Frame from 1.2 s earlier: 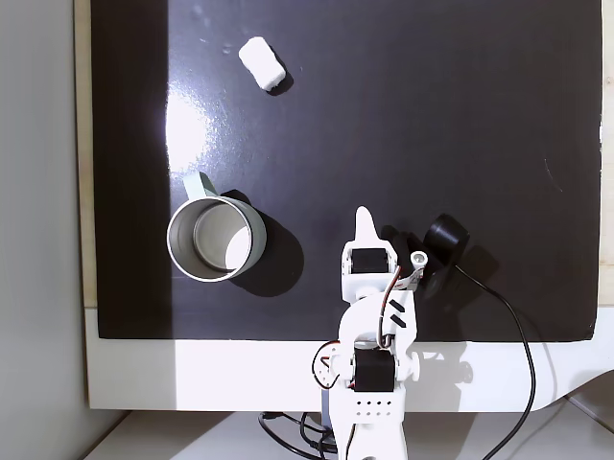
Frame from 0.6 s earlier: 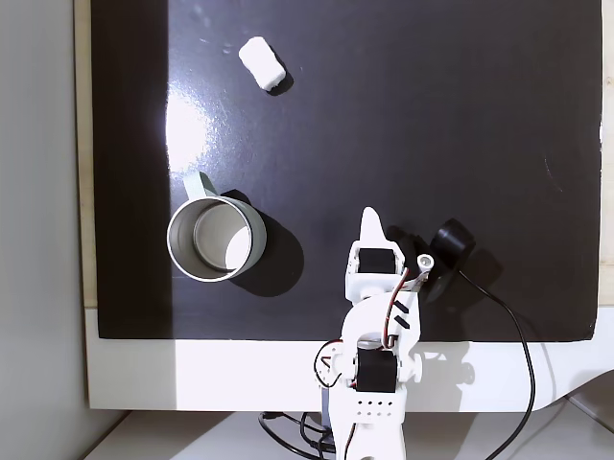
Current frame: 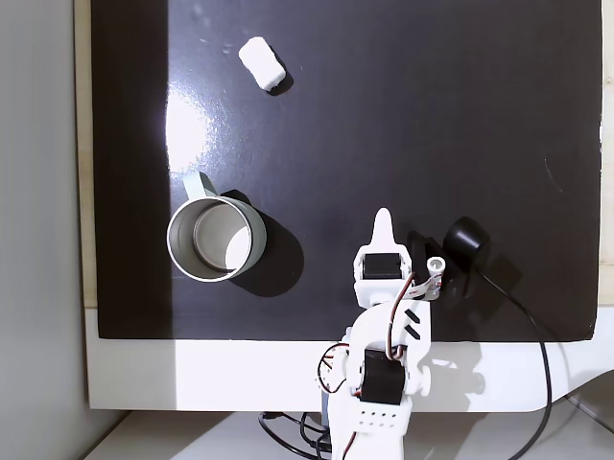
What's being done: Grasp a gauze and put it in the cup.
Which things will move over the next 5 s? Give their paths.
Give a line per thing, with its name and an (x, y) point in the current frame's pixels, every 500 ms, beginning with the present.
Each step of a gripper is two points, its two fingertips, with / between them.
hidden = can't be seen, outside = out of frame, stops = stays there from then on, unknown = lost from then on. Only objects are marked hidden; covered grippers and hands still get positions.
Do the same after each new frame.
gripper: (388, 211)/(388, 210) (394, 169)/(389, 157) (382, 124)/(345, 100) (341, 80)/(291, 75) (304, 33)/(261, 45) (273, 50)/(238, 64) (275, 68)/(250, 77) (274, 74)/(267, 76) (258, 53)/(249, 55) (233, 113)/(222, 115) (258, 207)/(249, 208)

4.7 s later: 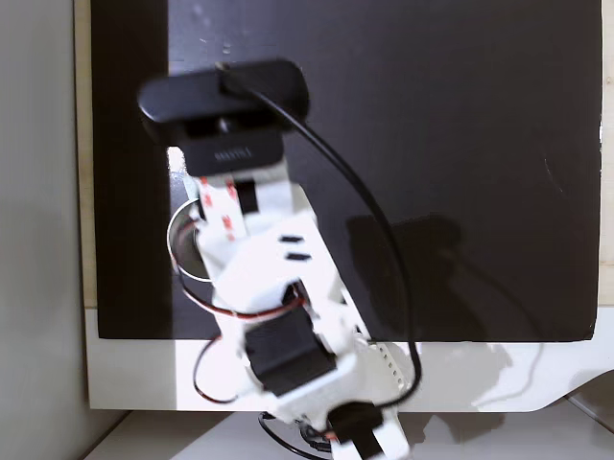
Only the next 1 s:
gripper: (243, 167)/(233, 169) (246, 224)/(237, 225) (219, 252)/(211, 253)

